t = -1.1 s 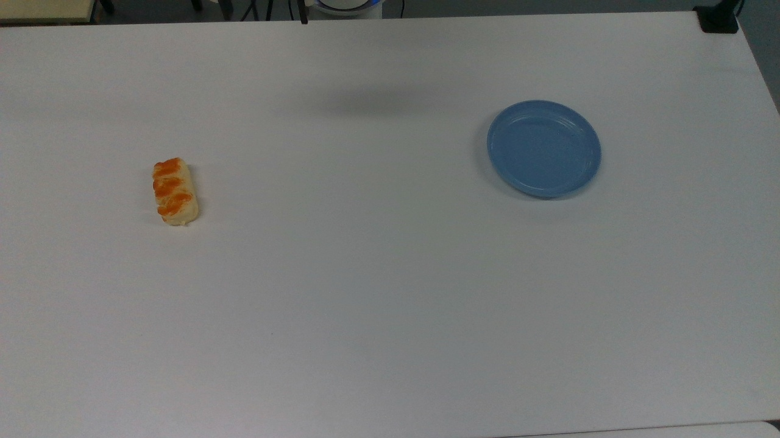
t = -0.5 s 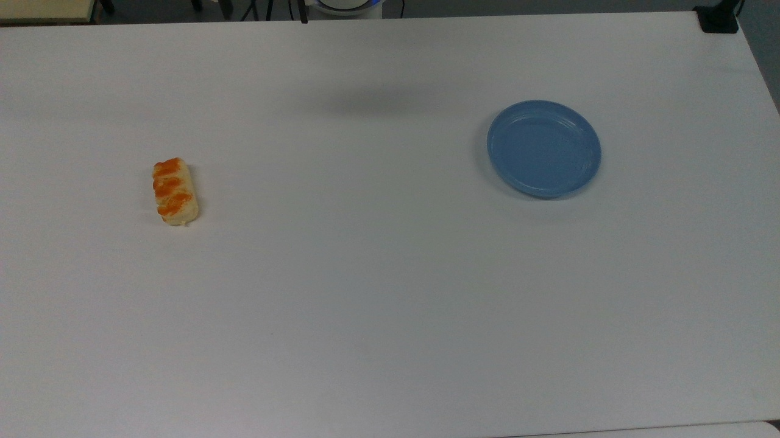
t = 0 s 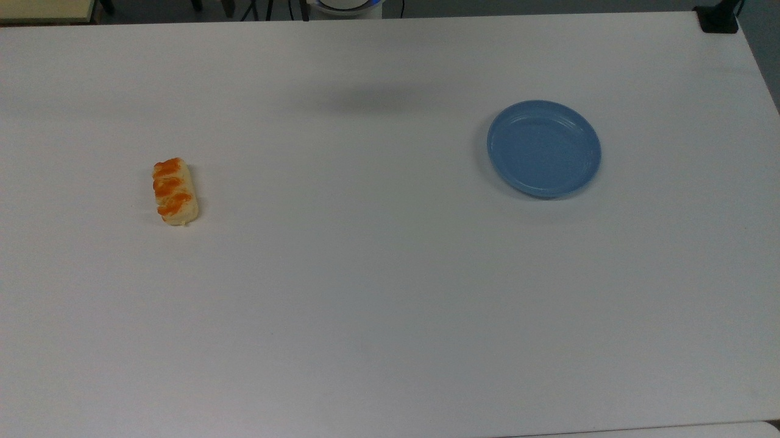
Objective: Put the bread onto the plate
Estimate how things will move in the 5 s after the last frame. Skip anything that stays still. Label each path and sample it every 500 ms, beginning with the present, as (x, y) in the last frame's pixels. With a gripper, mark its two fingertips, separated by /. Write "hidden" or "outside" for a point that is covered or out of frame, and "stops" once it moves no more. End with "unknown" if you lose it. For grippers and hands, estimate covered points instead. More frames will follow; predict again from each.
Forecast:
toasted bread: (175, 191) (175, 191) (175, 191) (175, 191) (175, 191) (177, 192) (195, 184) (269, 159) (432, 130) (506, 133) (530, 157)
black two-finger gripper: (230, 16)/(306, 19) (205, 27)/(281, 24) (163, 45)/(239, 32) (145, 114)/(213, 100) (153, 161)/(216, 150) (153, 191)/(209, 185) (175, 186)/(221, 182) (249, 156)/(289, 149) (412, 125)/(453, 120) (494, 120)/(538, 115) (531, 129)/(583, 124)

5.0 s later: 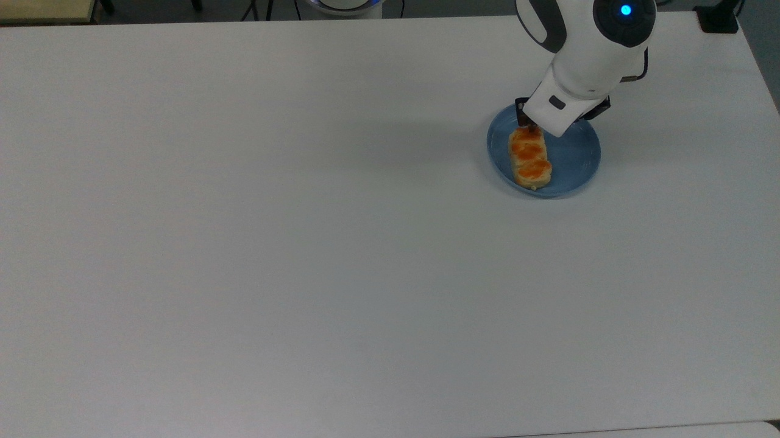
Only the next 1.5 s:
black two-finger gripper: (531, 129)/(583, 124) (524, 120)/(583, 117) (453, 49)/(522, 52) outside

